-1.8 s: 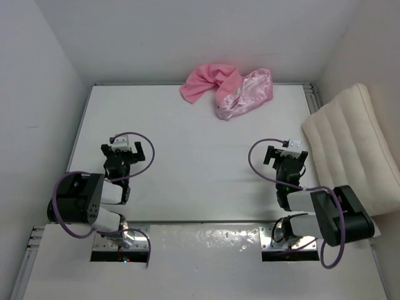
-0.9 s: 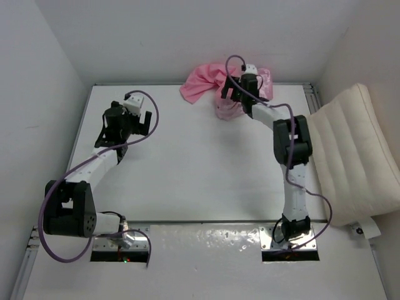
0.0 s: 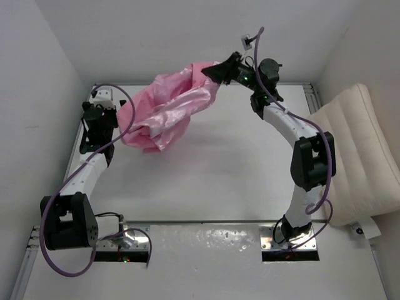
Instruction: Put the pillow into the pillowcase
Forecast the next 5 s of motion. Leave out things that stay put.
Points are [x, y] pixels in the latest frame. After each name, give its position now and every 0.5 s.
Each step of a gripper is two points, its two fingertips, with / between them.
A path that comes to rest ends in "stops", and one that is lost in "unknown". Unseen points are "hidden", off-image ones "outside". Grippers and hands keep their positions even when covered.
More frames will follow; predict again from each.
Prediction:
pink pillowcase: [168, 109] [199, 142] [194, 128] [189, 113] [184, 108] [180, 135] [171, 148] [165, 150] stops
robot's left gripper: [102, 109]/[127, 109] [130, 128]/[149, 140] [144, 150]/[155, 167] [126, 116]/[127, 117] [49, 57]/[51, 58] [39, 80]/[41, 80] [80, 112]/[107, 119] [168, 138]/[181, 154] [174, 133]/[188, 149] [171, 134]/[186, 149] [170, 131]/[185, 147]
robot's right gripper: [203, 69]/[205, 68] [234, 108]/[251, 112] [228, 138]/[245, 138] [249, 139]/[249, 139] [276, 91]/[276, 91] [244, 102]/[244, 102] [234, 104]/[253, 107] [298, 98]/[325, 101] [290, 115]/[315, 110] [291, 98]/[316, 89] [322, 121]/[351, 115]

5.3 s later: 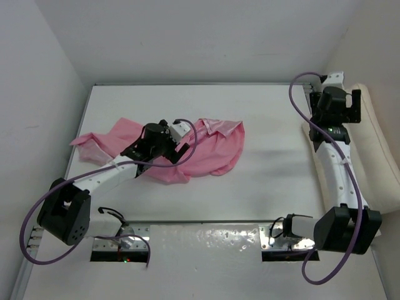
pink pillowcase: [165, 150] [165, 150] [165, 150] [165, 150] [165, 150] [164, 150] [162, 150] [159, 149] [154, 147] stops
cream pillow with bear print: [353, 154] [353, 154] [353, 154] [353, 154] [351, 154] [331, 150] [300, 144] [270, 149] [253, 166] [250, 171] [251, 165]
robot's left gripper: [168, 135]/[183, 151] [167, 135]/[182, 150] [167, 133]/[182, 149] [167, 136]/[182, 151] [168, 138]/[182, 153] [167, 137]/[182, 152] [172, 141]/[187, 156] [179, 150]/[180, 151] [173, 128]/[174, 129] [162, 132]/[175, 141] [169, 136]/[170, 137]
robot's right gripper: [328, 110]/[357, 109] [336, 111]/[365, 107] [345, 117]/[376, 111] [347, 122]/[377, 123] [354, 129]/[372, 129] [308, 119]/[309, 119] [260, 126]/[281, 114] [244, 122]/[262, 107] [223, 121]/[240, 116] [221, 123]/[234, 122] [232, 116]/[233, 116]

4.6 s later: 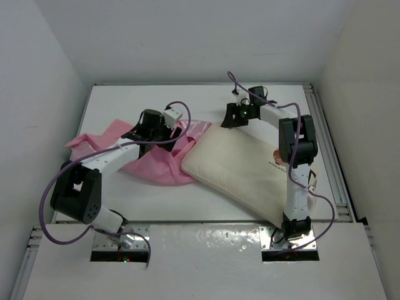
pink pillowcase: [154, 151] [152, 146] [145, 149] [143, 151] [152, 139] [160, 130] [162, 129] [165, 130] stops
cream pillow with bear print: [249, 173] [251, 163] [238, 169] [237, 172] [231, 176] [232, 172] [234, 170] [234, 171] [236, 171] [245, 162] [256, 143]
robot's left gripper: [162, 133]/[175, 142] [171, 130]/[172, 131] [179, 120]/[180, 121] [175, 142]/[182, 148] [188, 105]/[189, 106] [188, 132]/[188, 133] [177, 147]/[178, 149] [170, 118]/[183, 128] [188, 125]/[189, 125] [182, 98]/[182, 99] [180, 107]/[180, 108]
robot's right gripper: [223, 128]/[230, 127] [233, 110]/[233, 110] [200, 121]/[200, 121] [207, 126]/[207, 126] [190, 136]/[190, 136] [204, 113]/[204, 113] [212, 109]/[226, 110] [217, 123]/[230, 118] [221, 137]/[225, 136] [241, 122]/[241, 122] [257, 107]/[258, 107]

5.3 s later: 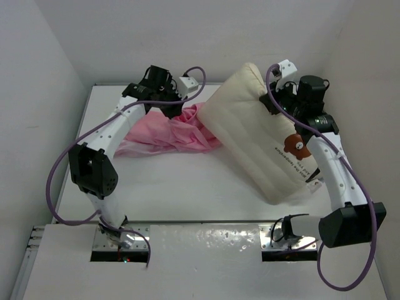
pink pillowcase: [168, 131] [163, 133] [153, 136] [149, 135] [153, 133] [158, 129] [162, 125] [160, 122] [159, 121] [157, 119] [145, 131]
cream pillow with bear print: [260, 133] [249, 140] [231, 163] [223, 169] [218, 172] [217, 166] [217, 164] [217, 164] [216, 162] [215, 157] [210, 154]
robot's left gripper: [181, 113]/[182, 114] [189, 104]/[190, 105] [195, 106]/[196, 107] [192, 103]/[193, 104] [200, 110]/[201, 111] [184, 136]/[185, 140] [155, 126]/[164, 136] [142, 152]/[157, 160] [156, 155]/[157, 156] [165, 147]/[166, 147] [168, 151]/[173, 165]
robot's right gripper: [261, 97]/[262, 97] [232, 110]/[233, 110] [216, 126]/[216, 125] [205, 132]/[206, 131] [205, 130]/[205, 129] [209, 120]/[209, 120] [225, 112]/[234, 109] [203, 170]/[216, 153] [197, 174]/[203, 166] [196, 155]/[196, 154] [181, 148]/[195, 141]

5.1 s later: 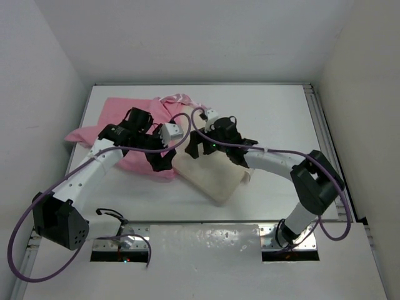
pink pillowcase: [143, 133] [143, 134] [143, 134] [153, 130] [166, 124] [178, 119] [179, 119] [180, 115] [187, 108] [195, 102] [194, 103]
cream pillow with bear print: [209, 153] [209, 153] [208, 156] [210, 157] [211, 161] [208, 166] [208, 166] [209, 165] [198, 161] [177, 156] [177, 159]
robot's left gripper: [166, 151]/[172, 167] [170, 111]/[184, 122] [182, 113]/[182, 114] [207, 102]/[207, 103] [218, 118]/[218, 119] [205, 110]/[214, 126] [163, 143]/[170, 151] [152, 161]/[167, 169] [168, 155]/[169, 155] [150, 102]/[151, 102] [151, 129]/[152, 130]
robot's right gripper: [186, 149]/[202, 141] [217, 110]/[234, 107] [207, 132]/[208, 132] [206, 129]/[206, 129] [216, 118]/[217, 118] [221, 121]/[237, 123] [227, 138]/[241, 139] [228, 130]/[240, 133] [231, 144]/[231, 144] [231, 108]/[232, 108] [240, 124]/[240, 124]

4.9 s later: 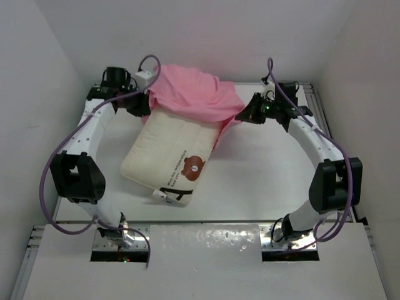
pink pillowcase: [194, 97] [195, 121] [195, 122] [196, 121] [197, 114] [198, 111] [198, 111] [199, 110] [190, 108] [184, 100] [190, 112]
cream pillow with bear print: [173, 152] [189, 181] [189, 181] [190, 178] [201, 164] [203, 156] [203, 156] [203, 156] [183, 158] [172, 154] [182, 164]
robot's left gripper: [151, 112]/[152, 113] [139, 134]/[152, 141] [182, 120]/[191, 134] [202, 140]/[202, 141] [208, 134]/[209, 135] [187, 121]/[198, 140] [154, 146]/[163, 148] [159, 144]/[169, 145] [158, 149]/[159, 149] [135, 111]/[136, 111] [148, 145]/[149, 145]
robot's right gripper: [236, 117]/[237, 118] [237, 120]/[254, 125] [225, 163]/[243, 162] [213, 168]/[214, 168] [219, 132]/[220, 132] [218, 116]/[235, 122] [243, 135]/[248, 138] [231, 131]/[242, 137] [237, 139]/[237, 139] [245, 111]/[245, 111] [236, 124]/[249, 134]

